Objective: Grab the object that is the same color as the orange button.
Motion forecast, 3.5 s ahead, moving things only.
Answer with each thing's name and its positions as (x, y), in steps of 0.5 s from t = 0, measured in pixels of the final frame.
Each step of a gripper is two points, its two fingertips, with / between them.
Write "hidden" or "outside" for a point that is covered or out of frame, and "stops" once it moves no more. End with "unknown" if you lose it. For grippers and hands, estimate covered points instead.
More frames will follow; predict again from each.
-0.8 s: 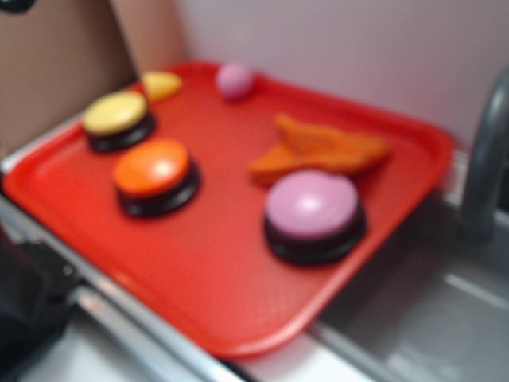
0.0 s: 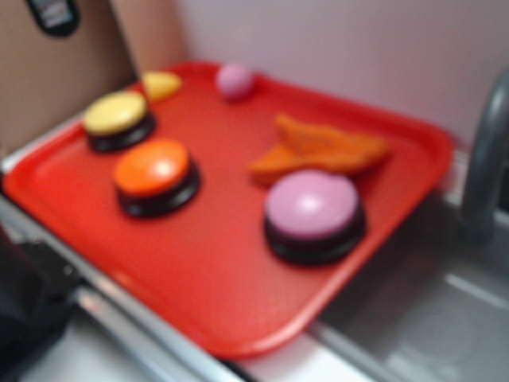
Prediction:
orange knitted cloth: (318, 154) (318, 154) (318, 154) (318, 154) (319, 155) (317, 154) (297, 142) (281, 132)
black robot gripper: (61, 34)/(119, 0) (140, 36)/(202, 0) (217, 80)/(276, 39) (260, 128)/(315, 91) (276, 166)/(328, 133) (282, 165)/(324, 135) (263, 146)/(292, 121) (248, 131)/(266, 111)

